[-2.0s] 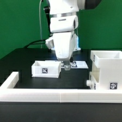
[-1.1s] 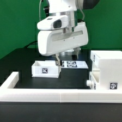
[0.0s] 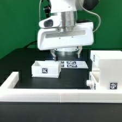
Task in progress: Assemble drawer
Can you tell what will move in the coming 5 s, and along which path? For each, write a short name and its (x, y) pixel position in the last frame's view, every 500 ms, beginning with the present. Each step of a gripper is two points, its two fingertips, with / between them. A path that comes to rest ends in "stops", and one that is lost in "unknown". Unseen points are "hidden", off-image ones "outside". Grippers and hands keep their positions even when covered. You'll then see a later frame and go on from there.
small white drawer with knob: (46, 69) (46, 69) (46, 69) (46, 69) (46, 69) (51, 69) (53, 69) (60, 65) (64, 66) (68, 68) (71, 67)
gripper: (57, 60)/(74, 59) (55, 61)/(72, 59) (52, 64)/(68, 62) (54, 70)/(69, 69) (54, 71)/(69, 69) (60, 70)/(64, 70) (64, 69)/(65, 69) (71, 60)/(72, 60) (72, 62)/(73, 62) (70, 64)/(70, 64) (66, 64)/(66, 64)

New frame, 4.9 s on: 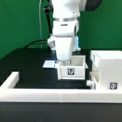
small white drawer with knob: (71, 67) (73, 66) (75, 68) (76, 69) (78, 70) (81, 71) (82, 72) (83, 72) (83, 72) (83, 71) (84, 71)
gripper: (68, 64)/(68, 64) (62, 64)/(62, 63) (65, 65)/(65, 64) (68, 67)/(68, 66) (69, 68)/(69, 68) (72, 68)/(72, 68) (73, 70)/(73, 69) (74, 70)/(73, 69) (73, 70)/(73, 69) (74, 69)/(74, 68) (74, 69)/(74, 68)

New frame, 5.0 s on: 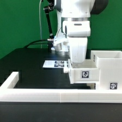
small white drawer with knob: (84, 71) (88, 71) (92, 71) (92, 71) (92, 71) (92, 71) (92, 71) (92, 71) (93, 71) (95, 71) (97, 71)
gripper: (74, 69)/(74, 68) (74, 69)/(74, 68) (81, 68)/(81, 68) (83, 69)/(81, 65) (86, 59)/(83, 54) (75, 56)/(71, 51) (70, 64)/(66, 58) (69, 73)/(66, 65) (78, 74)/(73, 67) (79, 75)/(74, 67) (81, 75)/(77, 67)

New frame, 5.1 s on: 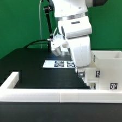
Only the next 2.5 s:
small white drawer with knob: (97, 71) (104, 71) (105, 71) (106, 71) (108, 69) (106, 71)
white drawer cabinet: (107, 71) (107, 71) (107, 71) (107, 71) (109, 69) (107, 70)
gripper: (81, 76)/(77, 68) (86, 78)/(82, 69) (88, 78)/(84, 69) (89, 78)/(85, 69) (93, 78)/(89, 69) (74, 74)/(72, 65)

